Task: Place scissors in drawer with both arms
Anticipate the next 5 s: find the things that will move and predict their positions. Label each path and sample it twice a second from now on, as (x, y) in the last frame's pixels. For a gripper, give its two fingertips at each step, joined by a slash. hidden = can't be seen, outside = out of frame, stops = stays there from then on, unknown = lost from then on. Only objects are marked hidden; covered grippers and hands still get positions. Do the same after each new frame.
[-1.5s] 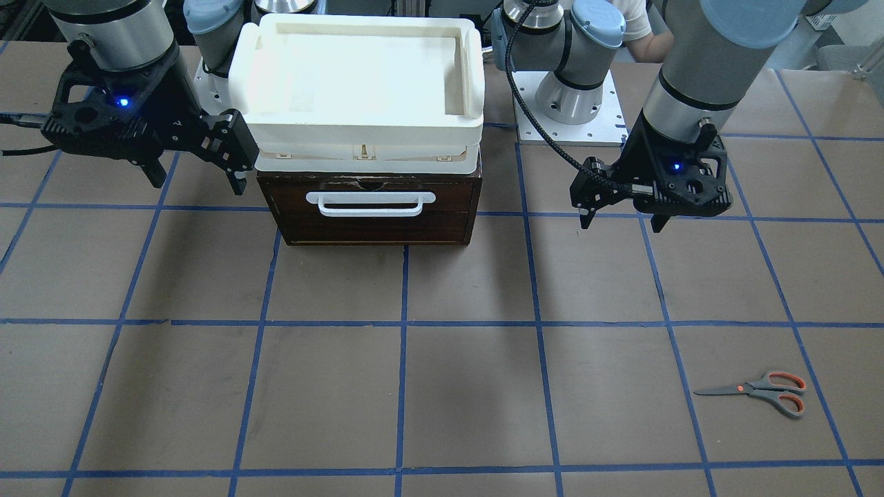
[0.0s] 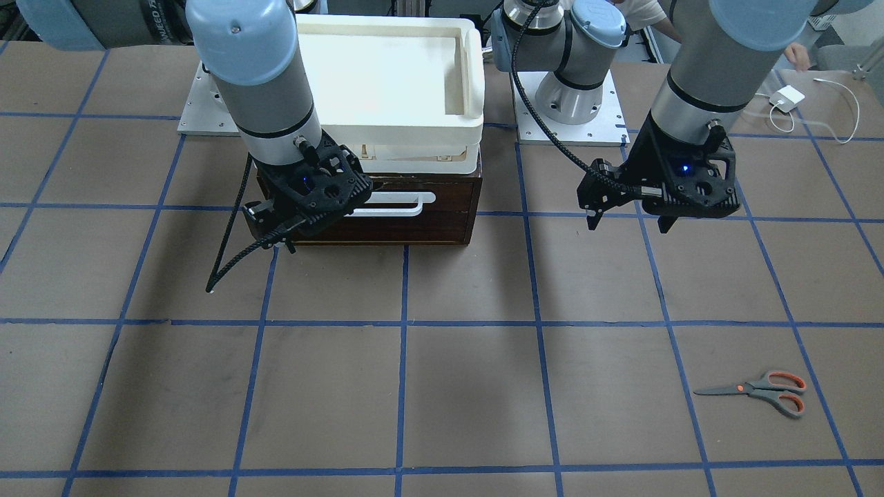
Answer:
robot's left gripper: (656, 229)/(591, 226) (653, 234)/(589, 231) (643, 241)/(582, 238) (670, 252)/(609, 240) (718, 277)/(662, 246) (755, 319)/(712, 274) (774, 362)/(748, 312) (782, 388)/(763, 339) (764, 402)/(750, 354) (760, 413)/(747, 365) (755, 408)/(745, 374)
robot's right gripper: (345, 212)/(291, 246) (359, 212)/(313, 252) (365, 207)/(327, 251) (367, 194)/(346, 246) (373, 195)/(359, 247) (373, 198)/(370, 251) (369, 199)/(368, 251) stops

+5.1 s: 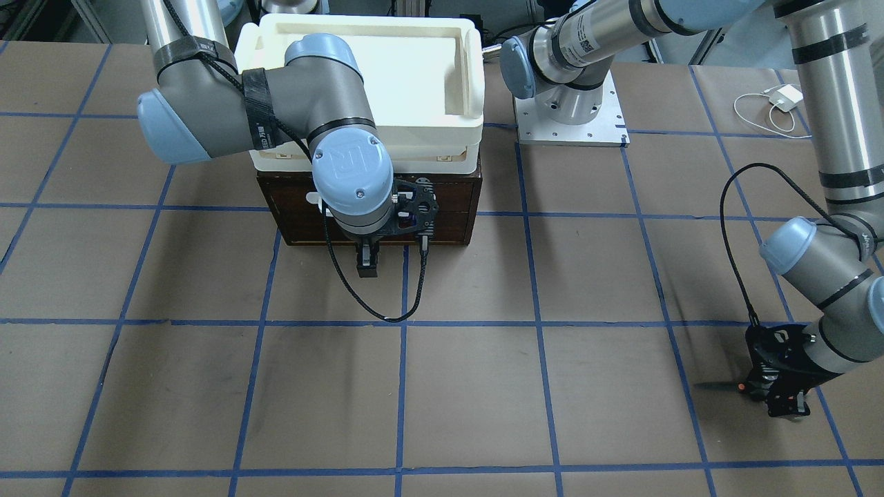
orange and grey scissors: (765, 389) (766, 379) (767, 369) (763, 344) (756, 312) (756, 301) stops
wooden drawer with white handle: (370, 202) (370, 203) (370, 204) (370, 205) (371, 207) (372, 209) (372, 212) (372, 216) (372, 219) (372, 225) (372, 230)
robot's left gripper: (754, 405)/(746, 377) (759, 401)/(754, 385) (759, 391)/(754, 374) (752, 347)/(747, 330) (748, 314)/(743, 297) (749, 306)/(744, 289) stops
robot's right gripper: (370, 207)/(369, 259) (371, 210)/(370, 262) (372, 216)/(372, 268) (373, 219)/(373, 271) (374, 223)/(374, 275) (376, 230)/(376, 281) (380, 241)/(380, 293) (380, 250)/(380, 301) (380, 260)/(379, 313) (377, 276)/(375, 329) (379, 290)/(377, 345)

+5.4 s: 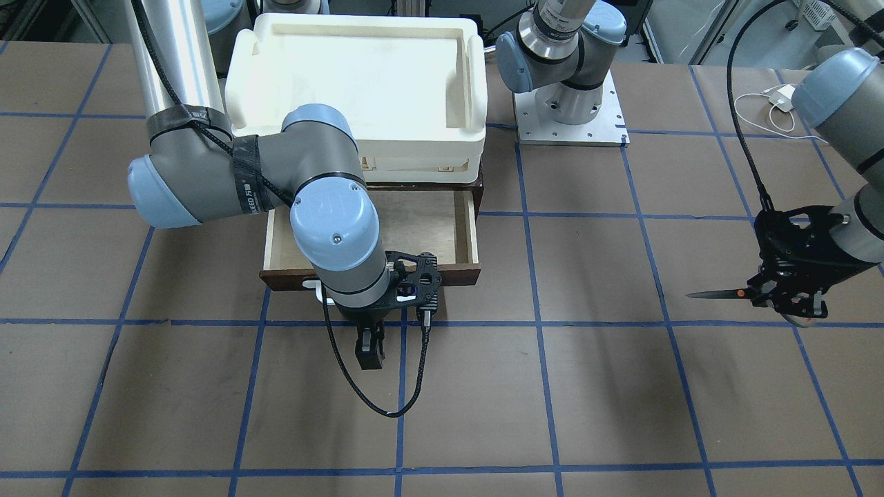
orange and grey scissors: (761, 297) (761, 297) (762, 297) (762, 297) (759, 296) (756, 296) (744, 295) (702, 289) (618, 275) (534, 261) (463, 248)
robot's left gripper: (754, 303)/(750, 286) (755, 304)/(750, 286) (756, 303)/(751, 286) (757, 303)/(752, 286) (757, 304)/(752, 286) (753, 303)/(747, 285) (748, 301)/(742, 283) (704, 302)/(697, 284) (615, 296)/(609, 278) (516, 274)/(513, 256) (441, 247)/(441, 231)
robot's right gripper: (379, 300)/(376, 354) (380, 308)/(377, 363) (380, 316)/(378, 372) (377, 326)/(373, 382) (380, 334)/(377, 391) (380, 336)/(376, 393) (359, 312)/(348, 373) (296, 255)/(272, 318) (268, 210)/(228, 270) (265, 210)/(208, 260) (258, 202)/(186, 237)

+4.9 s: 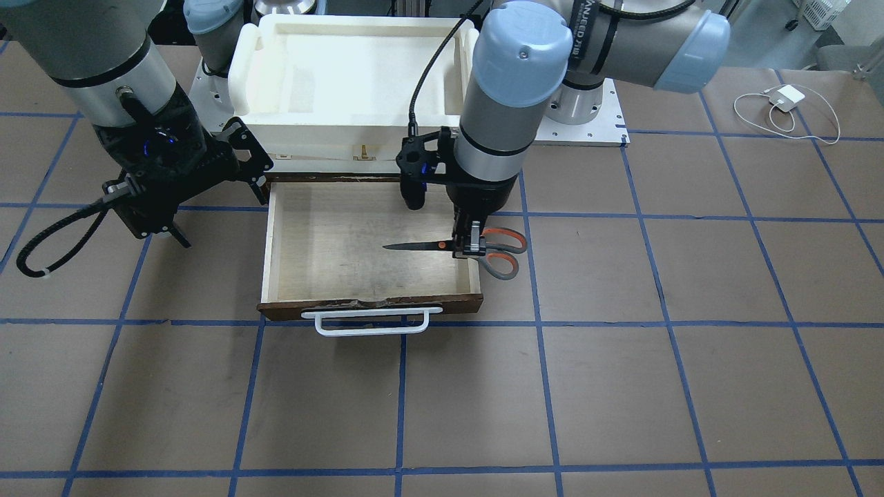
orange and grey scissors: (472, 250) (435, 244) (409, 240) (405, 241) (405, 245) stops
robot's left gripper: (458, 254)/(457, 237) (407, 237)/(408, 221) (397, 243)/(399, 227) (393, 242)/(394, 226) (393, 244)/(395, 217) (424, 252)/(409, 214) (535, 270)/(486, 239) (639, 262)/(572, 253) (688, 237)/(619, 237) (675, 227)/(607, 225) (662, 219)/(597, 220)
robot's right gripper: (260, 204)/(191, 242) (253, 199)/(175, 226) (233, 199)/(153, 223) (226, 204)/(146, 221) (197, 204)/(112, 209) (199, 204)/(115, 208) (202, 204)/(119, 209) (204, 202)/(121, 206) (230, 200)/(150, 197) stops

